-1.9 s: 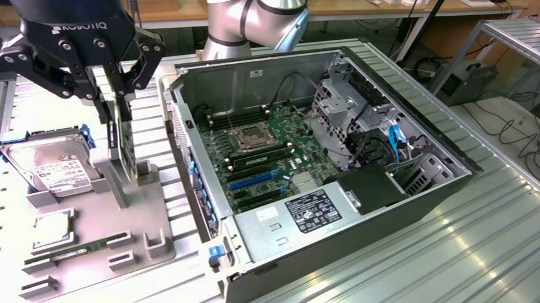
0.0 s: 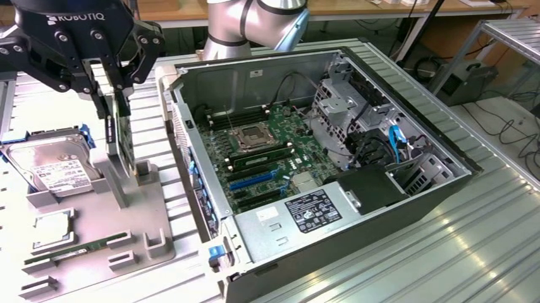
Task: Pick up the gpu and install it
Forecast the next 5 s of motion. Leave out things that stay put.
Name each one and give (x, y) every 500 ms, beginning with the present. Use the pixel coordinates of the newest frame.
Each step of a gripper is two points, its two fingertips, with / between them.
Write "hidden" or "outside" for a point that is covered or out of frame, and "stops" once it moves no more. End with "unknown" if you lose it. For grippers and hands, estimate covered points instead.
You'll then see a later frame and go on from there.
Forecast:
graphics card: (117, 125) (117, 124) (117, 123) (116, 122) (116, 121) (116, 121) (116, 120) (117, 120) (122, 119) (127, 118) (131, 118)
gripper: (124, 112)/(109, 114) (124, 111)/(108, 113) (124, 110)/(108, 112) (123, 109)/(107, 111) (123, 107)/(107, 109) (123, 107)/(107, 109) (123, 107)/(107, 109) (125, 106)/(109, 109) (130, 106)/(114, 108) (134, 105)/(118, 107) (137, 104)/(122, 107)

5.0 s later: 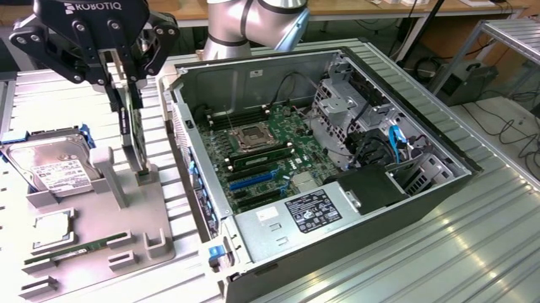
graphics card: (131, 118) (133, 117) (136, 117) (138, 116) (141, 116) (143, 115) (145, 114) (148, 114) (151, 113) (154, 113) (156, 112)
gripper: (137, 104)/(122, 107) (140, 104)/(124, 106) (143, 104)/(127, 106) (145, 103)/(130, 106) (147, 103)/(132, 105) (150, 103)/(135, 105) (152, 103)/(137, 105) (155, 102)/(139, 104) (157, 102)/(142, 104) (159, 101)/(144, 104) (161, 101)/(147, 103)

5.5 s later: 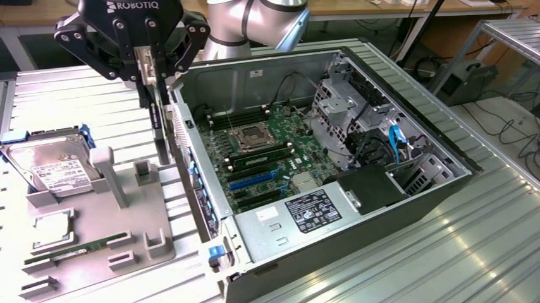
graphics card: (158, 112) (160, 111) (162, 111) (164, 111) (166, 111) (167, 110) (169, 110) (171, 110) (173, 110) stops
gripper: (164, 101)/(149, 103) (166, 101)/(151, 103) (168, 100)/(153, 102) (169, 100)/(155, 102) (171, 100)/(156, 102) (173, 100)/(158, 102) (174, 99)/(160, 101) (176, 99)/(162, 101) (178, 99)/(164, 101) stops

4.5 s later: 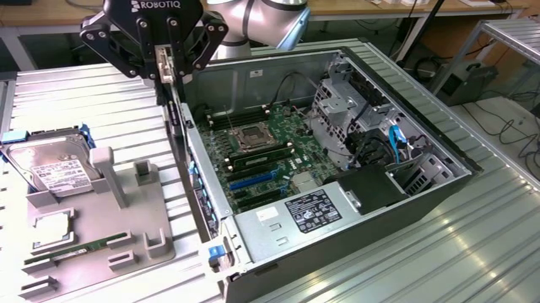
graphics card: (175, 109) (176, 109) (178, 109) (180, 108) (181, 108) (183, 108) (185, 108) (188, 107) (191, 106) (194, 106) (195, 106)
gripper: (180, 99)/(165, 101) (181, 99)/(167, 101) (183, 98)/(169, 100) (184, 98)/(170, 100) (186, 98)/(172, 100) (188, 98)/(174, 100) (190, 97)/(176, 99) (193, 97)/(179, 99) (196, 97)/(182, 99) stops

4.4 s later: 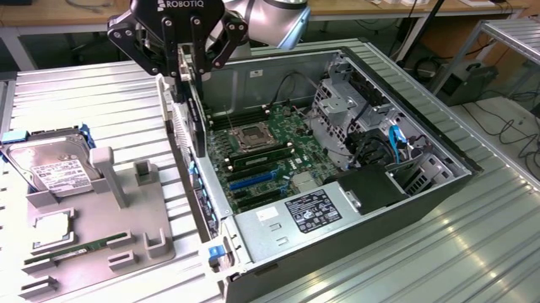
graphics card: (193, 106) (195, 106) (197, 105) (199, 105) (201, 105) (202, 105) (204, 105) (206, 104) (207, 104) stops
gripper: (198, 96)/(184, 98) (199, 96)/(185, 98) (201, 96)/(187, 98) (202, 96)/(189, 98) (204, 95)/(190, 97) (205, 95)/(192, 97) (207, 95)/(193, 97) (208, 95)/(195, 97) (210, 95)/(196, 96) stops

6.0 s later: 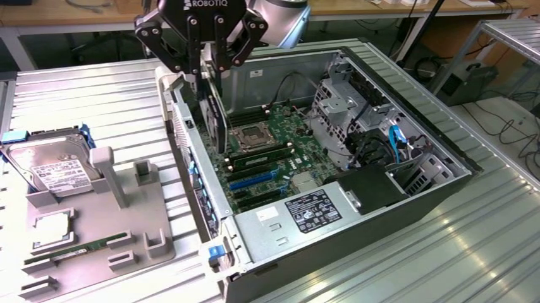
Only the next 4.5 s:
graphics card: (214, 104) (216, 103) (217, 103) (219, 103) (220, 103) (222, 103) (224, 103) (226, 102) stops
gripper: (216, 94)/(202, 96) (217, 93)/(204, 95) (218, 93)/(205, 95) (220, 93)/(207, 95) (221, 93)/(208, 95) (223, 93)/(210, 94) (225, 92)/(212, 94) (226, 92)/(214, 94) stops

